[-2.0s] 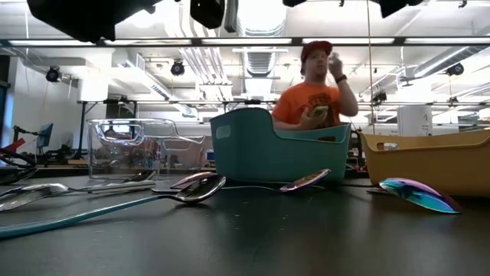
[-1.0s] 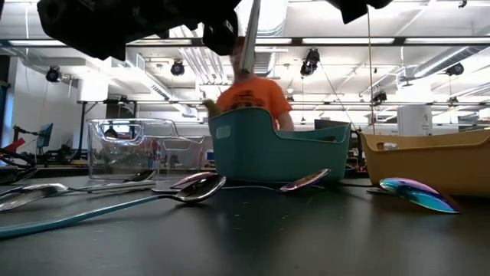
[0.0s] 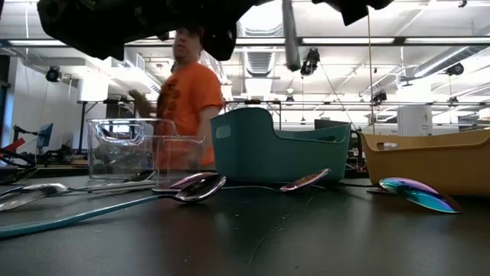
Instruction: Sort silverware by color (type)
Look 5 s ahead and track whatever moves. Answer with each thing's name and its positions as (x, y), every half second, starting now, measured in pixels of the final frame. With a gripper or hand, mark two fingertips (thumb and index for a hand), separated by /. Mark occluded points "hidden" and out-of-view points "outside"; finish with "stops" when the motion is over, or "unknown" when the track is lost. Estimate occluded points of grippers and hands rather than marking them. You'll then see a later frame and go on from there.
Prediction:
silver spoon with teal handle: (288, 19) (289, 37) (256, 42) (252, 41) (252, 41) (250, 39) (227, 35) (194, 57) (174, 97) (165, 116) (158, 130)
green smartphone: (139, 99) (103, 98) (35, 68) (57, 74) (75, 79) (82, 82) (87, 89) (92, 102) (80, 113) (83, 117) hidden
left gripper: (272, 1)/(268, 0) (250, 19)/(250, 2) (234, 32)/(244, 21) (248, 40)/(261, 31) (253, 41)/(262, 34) (256, 37)/(262, 32) (233, 37)/(236, 34) (197, 64)/(200, 61) (176, 103)/(180, 100) (167, 119)/(171, 116) (161, 132)/(166, 129)
right gripper: outside (273, 18)/(271, 12) (250, 16)/(248, 8) (247, 11)/(245, 5) (248, 10)/(246, 4) (250, 11)/(247, 3) (259, 16)/(255, 5) (264, 21)/(260, 9) (264, 24)/(261, 13) (265, 25)/(261, 14) (267, 29)/(263, 19)
hand on the left: (143, 96)/(137, 100) (109, 94)/(105, 100) (33, 67)/(52, 70) (45, 75)/(71, 79) (65, 80)/(87, 82) (73, 83)/(93, 83) (79, 90)/(96, 89) (86, 101)/(100, 105) (83, 111)/(87, 116) (86, 115)/(90, 119) outside

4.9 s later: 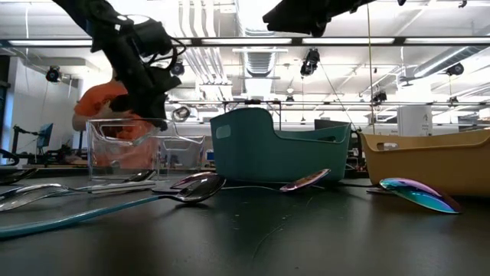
silver spoon with teal handle: (159, 129) (154, 136) (149, 141) (147, 143) (149, 148) (150, 157) (149, 159) (146, 169) stops
green smartphone: hidden (87, 96) (26, 88) hidden hidden hidden hidden hidden hidden hidden hidden
left gripper: (162, 130)/(167, 127) (158, 139)/(162, 136) (154, 144)/(159, 141) (153, 146)/(158, 143) (154, 151)/(158, 148) (153, 159)/(158, 157) (152, 162)/(157, 160) (150, 163)/(159, 161) (162, 135)/(172, 130) (166, 98)/(173, 89) (160, 77)/(164, 65)
right gripper: (267, 28)/(263, 18) (267, 30)/(263, 21) (268, 31)/(263, 21) (268, 32)/(263, 22) (268, 32)/(263, 23) (268, 34)/(264, 24) (269, 35)/(264, 26) (269, 35)/(264, 26) (269, 37)/(264, 28) (271, 37)/(268, 20) (258, 40)/(254, 20)
hand on the left: outside (86, 96)/(100, 99) (30, 88)/(47, 95) outside outside outside outside outside outside outside outside

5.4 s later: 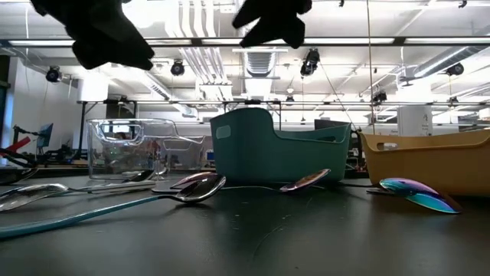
left gripper: (152, 68)/(154, 54) (132, 45)/(132, 28) (139, 55)/(138, 39) (183, 61)/(184, 46) (213, 69)/(218, 54) (235, 73)/(242, 57) (253, 86)/(261, 72) (251, 146)/(259, 142) (242, 167)/(249, 163) (238, 177)/(245, 172) (236, 182)/(243, 176)
right gripper: (240, 45)/(233, 25) (263, 87)/(260, 77) (291, 107)/(276, 109) (319, 93)/(302, 94) (306, 55)/(298, 54) outside outside outside outside outside outside

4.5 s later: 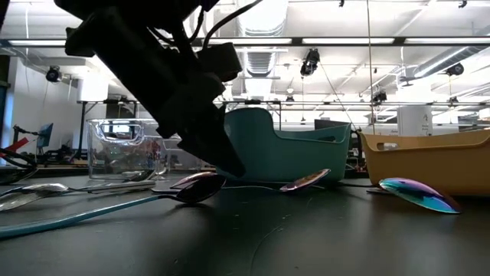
iridescent spoon: (266, 186) (266, 186) (266, 186) (266, 186) (266, 186) (266, 186) (266, 186) (266, 186) (262, 156) (238, 81) (246, 62)
left gripper: (238, 177)/(245, 172) (236, 182)/(243, 176) (226, 189)/(235, 182) (247, 197)/(255, 189) (247, 197)/(255, 189) (248, 197)/(256, 189) (248, 198)/(255, 189) (249, 196)/(256, 189) (247, 164)/(253, 159) (236, 85)/(240, 81) (247, 64)/(251, 60)

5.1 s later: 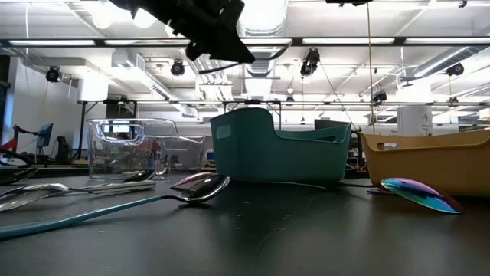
iridescent spoon: (250, 61) (264, 54) (283, 67) (278, 102) (273, 126) (279, 140) hidden hidden hidden hidden hidden
left gripper: (251, 63)/(255, 59) (265, 55)/(269, 51) (283, 69)/(287, 65) (279, 104)/(284, 101) (273, 129)/(278, 126) (276, 143)/(281, 140) (273, 151)/(278, 148) (269, 157)/(275, 154) (266, 158)/(278, 155) (265, 151)/(279, 148) (268, 119)/(278, 116)

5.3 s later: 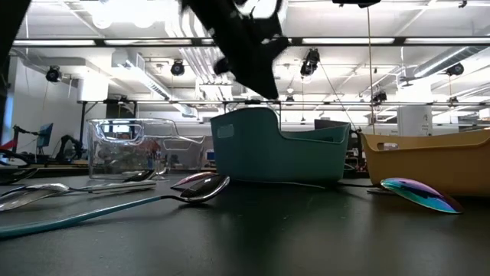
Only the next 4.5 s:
left gripper: (270, 100)/(278, 97) (184, 88)/(191, 86) (88, 94)/(94, 92) (46, 119)/(54, 117) (12, 144)/(17, 136) (0, 156)/(3, 144) (0, 155)/(3, 143) outside outside outside

